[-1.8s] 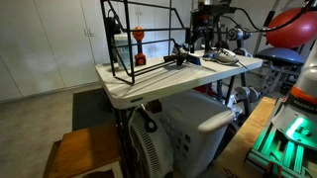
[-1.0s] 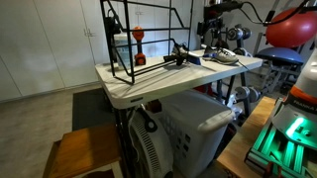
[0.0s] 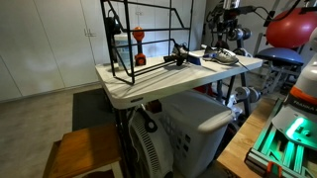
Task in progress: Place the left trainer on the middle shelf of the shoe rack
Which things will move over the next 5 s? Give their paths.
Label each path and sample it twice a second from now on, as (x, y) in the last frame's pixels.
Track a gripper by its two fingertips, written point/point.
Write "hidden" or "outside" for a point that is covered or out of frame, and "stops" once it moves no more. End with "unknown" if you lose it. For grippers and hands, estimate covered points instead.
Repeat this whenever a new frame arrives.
grey trainer with dark laces: (221, 56) (221, 56) (221, 56) (221, 56) (221, 56) (221, 56) (220, 56) (222, 52) (228, 41) (234, 32) (231, 28)
gripper: (229, 36)/(220, 39) (228, 36)/(219, 39) (223, 41)/(215, 43) (220, 47)/(213, 49) (216, 49)/(209, 49) (212, 51)/(207, 51) (211, 52)/(208, 53) (210, 48)/(209, 48) (217, 35)/(216, 35) (225, 27)/(224, 27) (229, 23)/(229, 23)

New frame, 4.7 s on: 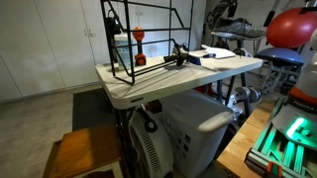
grey trainer with dark laces: (237, 30) (227, 27) (216, 25) (206, 22) (190, 16) (181, 16) (172, 17) (163, 17) stops
gripper: (228, 25)/(228, 25) (229, 24)/(229, 24) (219, 23)/(220, 23) (205, 17)/(207, 17) (193, 11)/(194, 12) (184, 8)/(186, 9) (176, 11)/(178, 12) (164, 14)/(166, 15) (163, 14)/(165, 14) (161, 12)/(167, 15) (159, 9)/(172, 15)

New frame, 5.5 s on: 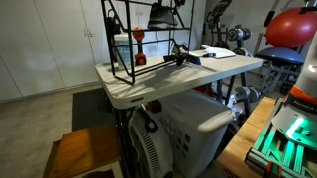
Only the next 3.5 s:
gripper: (160, 9)/(175, 14) (159, 9)/(174, 15) (155, 8)/(170, 16) (154, 8)/(168, 18) (158, 2)/(172, 13) outside/(181, 3) outside outside

